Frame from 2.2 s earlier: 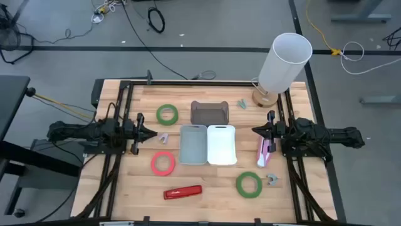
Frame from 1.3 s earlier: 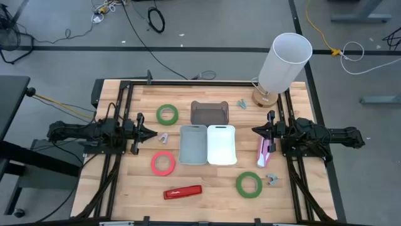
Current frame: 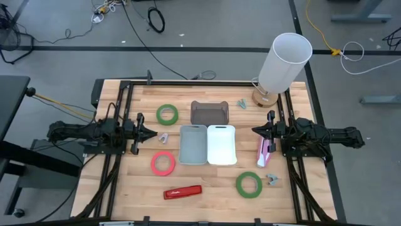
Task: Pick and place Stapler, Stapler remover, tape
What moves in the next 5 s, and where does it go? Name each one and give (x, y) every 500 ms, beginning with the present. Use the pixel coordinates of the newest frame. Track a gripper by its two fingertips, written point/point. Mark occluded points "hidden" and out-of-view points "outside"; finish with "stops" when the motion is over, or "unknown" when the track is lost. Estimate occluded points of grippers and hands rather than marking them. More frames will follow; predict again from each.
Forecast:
robot's right gripper: (252, 130)/(252, 129) (252, 130)/(252, 129) (252, 130)/(252, 129) (252, 130)/(252, 129) (252, 130)/(252, 129) (252, 130)/(252, 129) (252, 130)/(252, 129) (252, 130)/(252, 129) (255, 125)/(255, 124) (259, 118)/(259, 118) (260, 112)/(260, 112)

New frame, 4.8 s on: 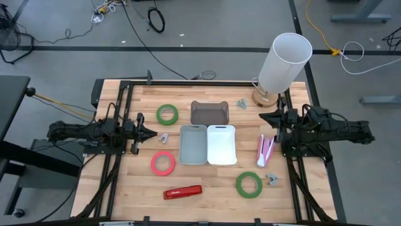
robot's right gripper: (259, 115)/(259, 115) (262, 106)/(262, 106) (258, 109)/(258, 109) (249, 119)/(249, 119) (250, 118)/(250, 118) (252, 112)/(252, 112) (250, 117)/(250, 117) (246, 123)/(246, 122) (254, 128)/(254, 126) (257, 131)/(256, 125) (259, 135)/(258, 128)

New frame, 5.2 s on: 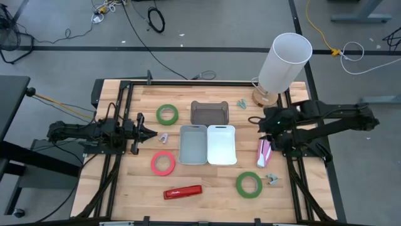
robot's right gripper: (260, 140)/(259, 133) (266, 150)/(264, 144) (267, 155)/(263, 146) (263, 157)/(265, 148) (263, 158)/(261, 148) (264, 156)/(255, 144) (267, 158)/(253, 148) (269, 160)/(255, 151) (270, 163)/(255, 155) stops

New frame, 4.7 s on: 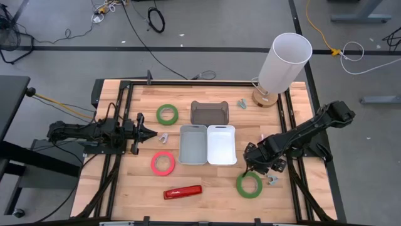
pink and white stapler: (265, 151) (265, 151) (265, 151) (264, 151) (264, 150) (255, 145) (245, 139) (232, 137) (226, 138) (221, 144) (221, 143)
robot's right gripper: (269, 167)/(254, 158) (268, 166)/(254, 157) (268, 163)/(255, 154) (266, 162)/(256, 154) (265, 161)/(256, 154) (255, 161)/(247, 151) (241, 153)/(233, 142) (229, 149)/(221, 140) (225, 150)/(217, 142) (222, 156)/(214, 147) (221, 155)/(214, 146)

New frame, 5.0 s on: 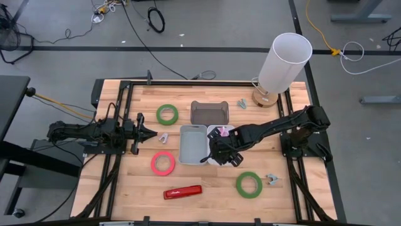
robot's right gripper: (221, 155)/(214, 146) (222, 154)/(214, 144) (225, 154)/(215, 142) (229, 152)/(219, 140) (240, 155)/(232, 141) (251, 163)/(243, 149) (255, 174)/(249, 159) (251, 182)/(248, 166) (251, 185)/(250, 169) (251, 180)/(251, 165) (251, 179)/(251, 168)

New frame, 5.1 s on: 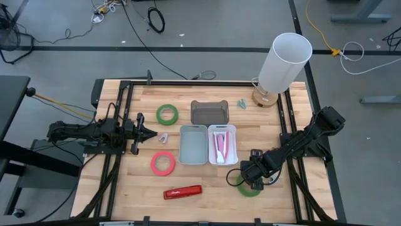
green tape roll: (249, 183) (250, 183) (252, 183) (252, 185) (239, 178) (220, 149) (214, 122) (212, 111) (210, 108) (207, 110) (204, 111)
robot's right gripper: (251, 179)/(251, 168) (251, 178)/(251, 170) (251, 176)/(251, 172) (252, 177)/(252, 173) (237, 174)/(237, 169) (220, 143)/(221, 139) (216, 112)/(218, 109) (215, 102)/(217, 99) (209, 101)/(211, 98) (205, 104)/(207, 101) (207, 105)/(208, 103)

